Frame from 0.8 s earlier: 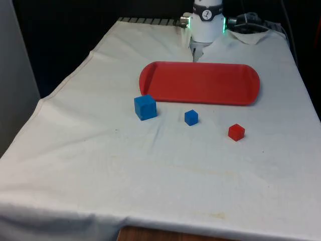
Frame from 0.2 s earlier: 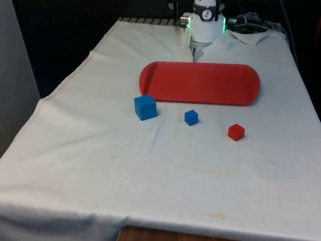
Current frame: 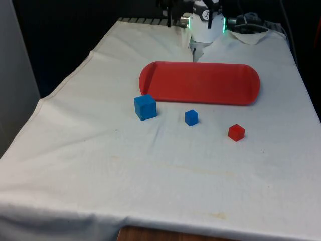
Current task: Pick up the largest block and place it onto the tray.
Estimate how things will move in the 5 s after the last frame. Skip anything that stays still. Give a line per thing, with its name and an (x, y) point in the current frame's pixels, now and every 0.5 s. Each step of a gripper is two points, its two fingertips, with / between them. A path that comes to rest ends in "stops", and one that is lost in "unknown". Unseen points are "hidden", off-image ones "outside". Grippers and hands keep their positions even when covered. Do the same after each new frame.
large blue block: (145, 107) (145, 107) (145, 107) (145, 107) (145, 107) (145, 107) (145, 107) (141, 109) (140, 109) (145, 95) (150, 82)
robot gripper: (169, 27)/(210, 28) (154, 42)/(194, 43) (147, 58)/(185, 58) (142, 72)/(178, 71) (137, 85)/(171, 83) (132, 94)/(164, 92) (127, 104)/(158, 100) (129, 115)/(151, 111) (130, 115)/(149, 112) (135, 102)/(154, 99) (140, 89)/(159, 86)

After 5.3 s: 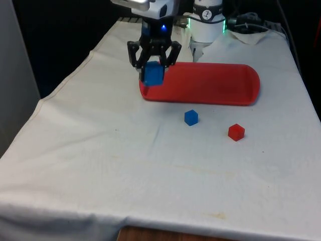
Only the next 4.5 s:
large blue block: (152, 73) (159, 69) (166, 65) (174, 63) (181, 64) (189, 69) (192, 75) (190, 79) stops
robot gripper: (142, 81)/(162, 79) (150, 77)/(169, 74) (157, 73)/(176, 70) (165, 71)/(182, 68) (172, 72)/(190, 69) (181, 76)/(197, 73) (184, 81)/(200, 78) (180, 80)/(203, 76) (180, 74)/(206, 70) (181, 64)/(208, 59)

